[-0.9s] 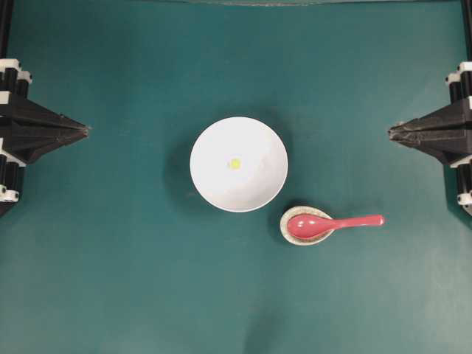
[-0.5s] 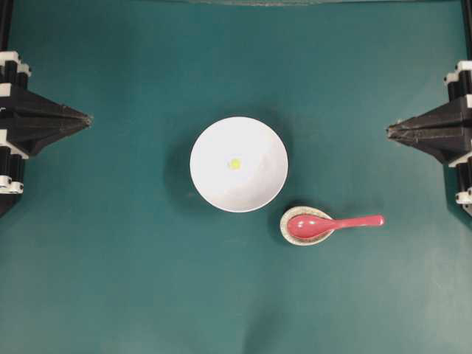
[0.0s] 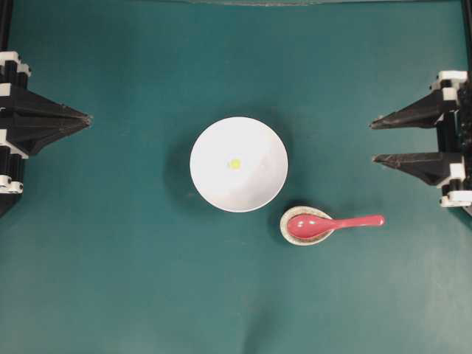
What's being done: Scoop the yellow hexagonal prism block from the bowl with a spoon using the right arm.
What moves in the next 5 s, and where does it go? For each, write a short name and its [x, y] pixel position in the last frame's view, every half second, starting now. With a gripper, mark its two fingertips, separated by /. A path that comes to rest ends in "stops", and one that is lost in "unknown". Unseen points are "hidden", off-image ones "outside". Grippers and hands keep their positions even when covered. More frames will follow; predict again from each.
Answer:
red spoon: [328, 224] [328, 224] [328, 224] [328, 224] [328, 224] [328, 224] [327, 224] [326, 225] [322, 220] [304, 181] [282, 164]
robot's right gripper: [383, 170]/[379, 115] [364, 195]/[359, 146] [353, 229]/[346, 184] [350, 244]/[344, 201] [349, 243]/[344, 201] [348, 244]/[342, 203] [347, 238]/[343, 209] [344, 237]/[341, 211] [344, 236]/[340, 208] [324, 197]/[322, 167] [299, 166]/[299, 139]

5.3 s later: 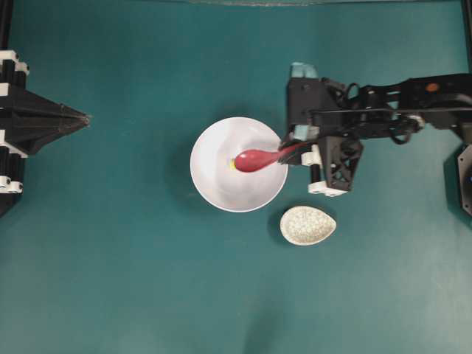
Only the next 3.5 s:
red spoon: [268, 157] [269, 164] [260, 163] [248, 156] [239, 151] [242, 148] [250, 141] [259, 133]
yellow hexagonal block: [235, 164] [235, 164] [228, 161] [217, 156] [214, 152] [215, 149] [223, 141] [232, 131]
robot's right gripper: [287, 166]/[287, 140] [287, 174]/[287, 148] [283, 174]/[283, 149] [263, 166]/[263, 141] [253, 160]/[254, 134] [257, 161]/[258, 134] [273, 148]/[275, 118] [280, 147]/[282, 117]

